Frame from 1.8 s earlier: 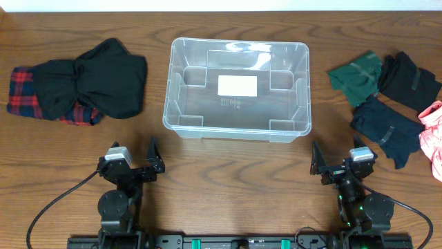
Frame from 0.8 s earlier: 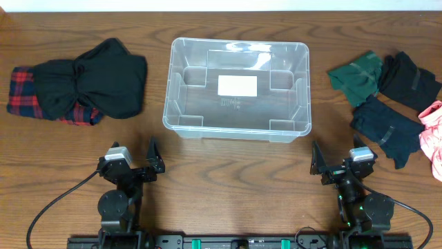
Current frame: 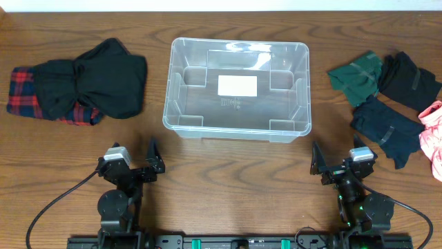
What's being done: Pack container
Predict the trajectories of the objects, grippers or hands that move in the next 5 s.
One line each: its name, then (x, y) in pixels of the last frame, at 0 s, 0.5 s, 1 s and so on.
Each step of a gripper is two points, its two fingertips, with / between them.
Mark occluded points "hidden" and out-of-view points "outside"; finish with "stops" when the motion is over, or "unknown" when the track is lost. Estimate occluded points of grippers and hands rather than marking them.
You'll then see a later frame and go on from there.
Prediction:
large black folded garment: (94, 82) (94, 82) (94, 82) (94, 82) (94, 82) (94, 82) (94, 81) (96, 80) (94, 88) (114, 90) (152, 84)
red and navy plaid garment: (58, 95) (58, 95) (58, 95) (58, 95) (58, 95) (58, 95) (58, 95) (61, 96) (68, 97) stops
robot's left gripper: (118, 143)/(152, 139) (105, 126)/(141, 117) (106, 107)/(143, 98) (110, 121)/(132, 94) (114, 119)/(127, 90) (113, 120)/(122, 92) (115, 107)/(122, 87) (119, 90)/(119, 89) (108, 79)/(109, 78) (109, 73)/(109, 72) (161, 78)/(162, 78)

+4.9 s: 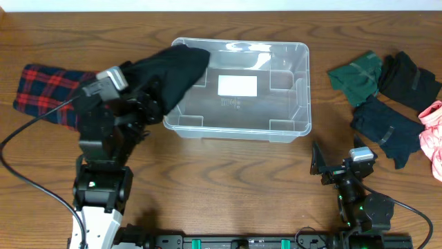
large black folded garment: (147, 84) (169, 84) (188, 68) (213, 73) (229, 74) (236, 75) (243, 87) (246, 102) stops
robot's left gripper: (156, 78)/(156, 77) (182, 77)/(183, 77) (216, 64)/(217, 64) (240, 69)/(241, 69) (255, 71)/(256, 71) (262, 72)/(262, 72) (253, 70)/(278, 71) (251, 66)/(279, 67) (213, 77)/(243, 80) (114, 79)/(153, 70) (92, 81)/(129, 84)

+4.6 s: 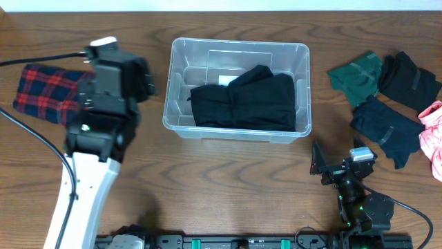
red and navy plaid garment: (70, 97) (70, 97) (70, 97) (69, 95) (63, 92) (66, 87) (82, 69) (124, 53) (185, 46) (213, 47) (231, 52)
robot's left gripper: (94, 80)/(134, 69) (95, 83)/(130, 89) (90, 100)/(121, 108) (87, 108)/(117, 116) (78, 107)/(96, 110) (84, 105)/(86, 105) (64, 68)/(66, 68) (125, 80)/(128, 80) (172, 75)/(175, 75) (208, 87)/(210, 87) (227, 81)/(229, 80)

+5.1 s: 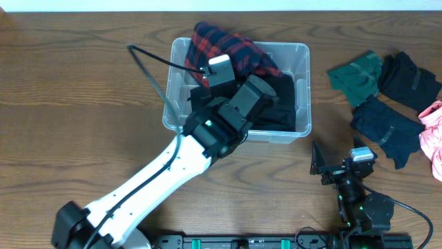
red and navy plaid garment: (229, 57) (221, 56) (224, 65) (228, 75) (230, 78) (231, 79) (231, 79) (232, 81) (233, 84) stops
robot's left gripper: (226, 84)/(228, 84) (221, 83)/(223, 82) (227, 73)/(243, 67) (227, 70)/(246, 70) (226, 88)/(246, 102) (234, 90)/(253, 106) (223, 75)/(245, 86) (195, 58)/(217, 65) (199, 75)/(220, 83) (198, 82)/(219, 88) (183, 59)/(215, 64)

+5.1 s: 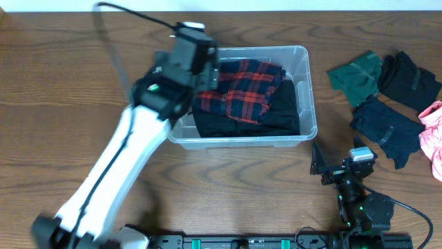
green folded garment: (357, 77) (357, 77) (357, 77) (357, 77) (357, 77) (357, 77) (357, 77) (357, 77) (353, 72) (353, 68) (353, 58)
robot's left gripper: (169, 58)/(207, 63) (91, 75)/(136, 67) (92, 98)/(131, 86) (94, 103)/(131, 90) (95, 106)/(132, 92) (96, 108)/(132, 94) stops
robot's right gripper: (316, 142)/(353, 136) (316, 142)/(353, 136) (320, 138)/(358, 132) (332, 85)/(371, 83) (334, 79)/(365, 87) (362, 85)/(386, 100) (366, 85)/(387, 100) (367, 85)/(384, 102) (355, 77)/(365, 86) (354, 81)/(355, 81) (384, 57)/(385, 57)

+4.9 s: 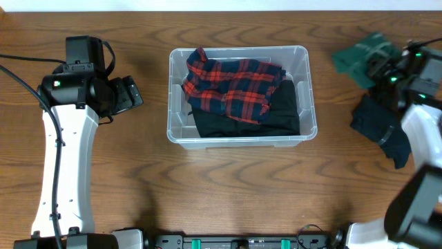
green folded garment: (365, 59) (304, 53) (240, 59) (206, 73) (200, 78) (198, 80) stops
robot's right gripper: (375, 62)/(376, 63) (352, 48)/(352, 49) (239, 63)/(240, 63) (215, 79)/(215, 78) (199, 82)/(224, 73) (214, 64)/(214, 64) (212, 42)/(212, 42) (203, 69)/(203, 69) (207, 80)/(207, 80) (210, 69)/(239, 54) (341, 32)/(377, 38)

